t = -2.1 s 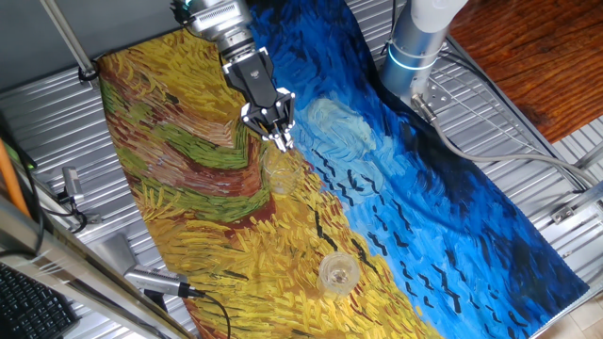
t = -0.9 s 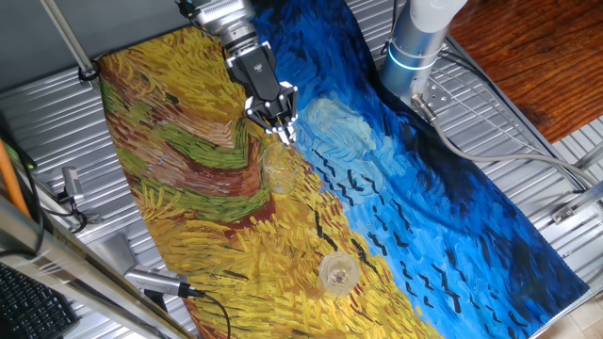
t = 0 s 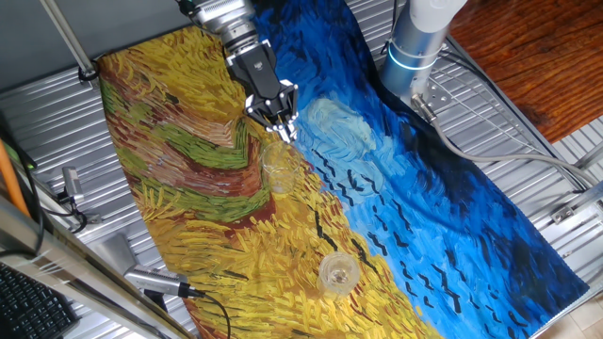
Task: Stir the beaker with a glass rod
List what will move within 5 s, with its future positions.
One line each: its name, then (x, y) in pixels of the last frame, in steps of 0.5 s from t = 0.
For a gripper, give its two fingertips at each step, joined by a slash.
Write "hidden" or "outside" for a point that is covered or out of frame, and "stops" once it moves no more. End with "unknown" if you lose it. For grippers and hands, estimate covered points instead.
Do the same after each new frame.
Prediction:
gripper: (291, 139)/(289, 140) (292, 136)/(290, 138) (293, 135)/(291, 137) (296, 134)/(294, 135) (297, 133)/(294, 135) (297, 135)/(295, 137) (297, 139)/(295, 140) (298, 142)/(296, 143) (298, 145)/(295, 146) (297, 147)/(295, 149) (294, 153)/(292, 154)

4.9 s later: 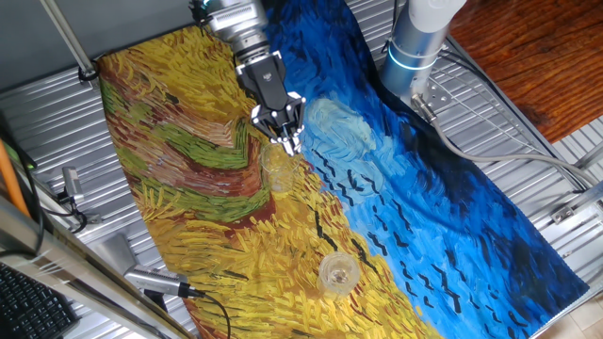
gripper: (295, 152)/(293, 153) (291, 155)/(289, 156) (287, 156)/(285, 157) (287, 147)/(284, 148) (291, 142)/(289, 143) (298, 137)/(296, 138) (300, 139)/(297, 140) (302, 143)/(299, 145) (299, 151)/(297, 153) (289, 159)/(286, 160) (284, 148)/(281, 149)

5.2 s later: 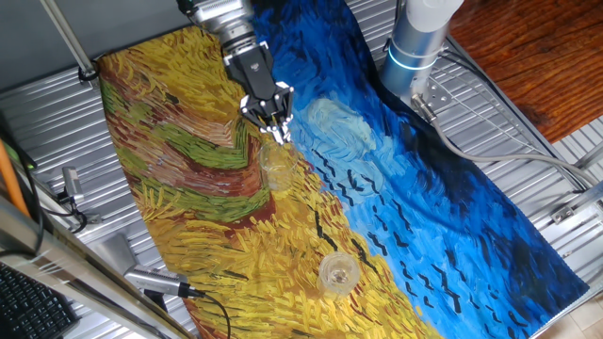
gripper: (285, 142)/(282, 143) (292, 136)/(290, 137) (298, 134)/(296, 135) (301, 143)/(298, 144) (296, 150)/(294, 151) (284, 155)/(281, 156) (283, 145)/(280, 146) (292, 138)/(289, 140) (290, 145)/(288, 146) stops

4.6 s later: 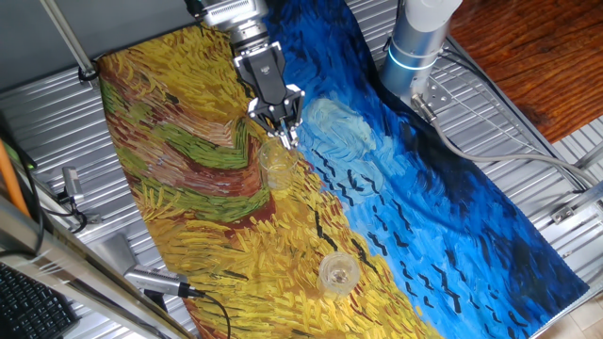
gripper: (292, 145)/(290, 146) (290, 147)/(287, 149) (289, 150)/(286, 151) (288, 151)/(286, 152) (287, 152)/(285, 153) (287, 152)/(285, 153) (287, 154)/(284, 155) (286, 156)/(284, 158) (287, 157)/(284, 159) stops

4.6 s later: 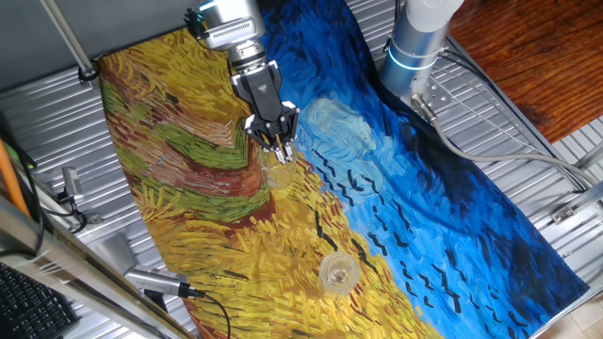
gripper: (286, 159)/(284, 161) (287, 162)/(284, 163) (287, 162)/(284, 163) (287, 162)/(284, 164) (287, 163)/(284, 164) (287, 163)/(284, 164) (287, 164)/(284, 165) (287, 164)/(284, 165) (289, 164)/(282, 167) (290, 162)/(282, 166) (287, 146)/(281, 149)

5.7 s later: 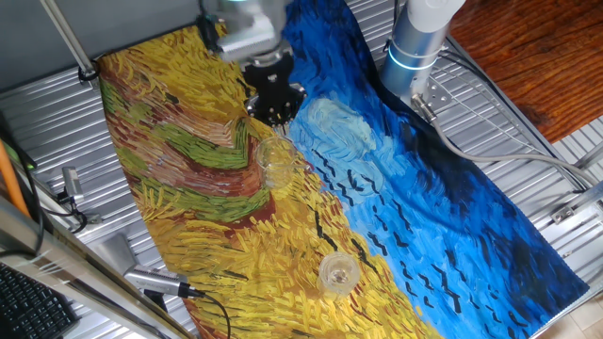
gripper: (282, 130)/(282, 130) (280, 128)/(280, 128) (257, 123)/(257, 123) (250, 121)/(250, 121) (249, 122)/(249, 122) (250, 121)/(250, 121) (233, 117)/(233, 117) (213, 111)/(213, 111) (213, 110)/(213, 110) (213, 110)/(213, 110) (206, 109)/(206, 109)

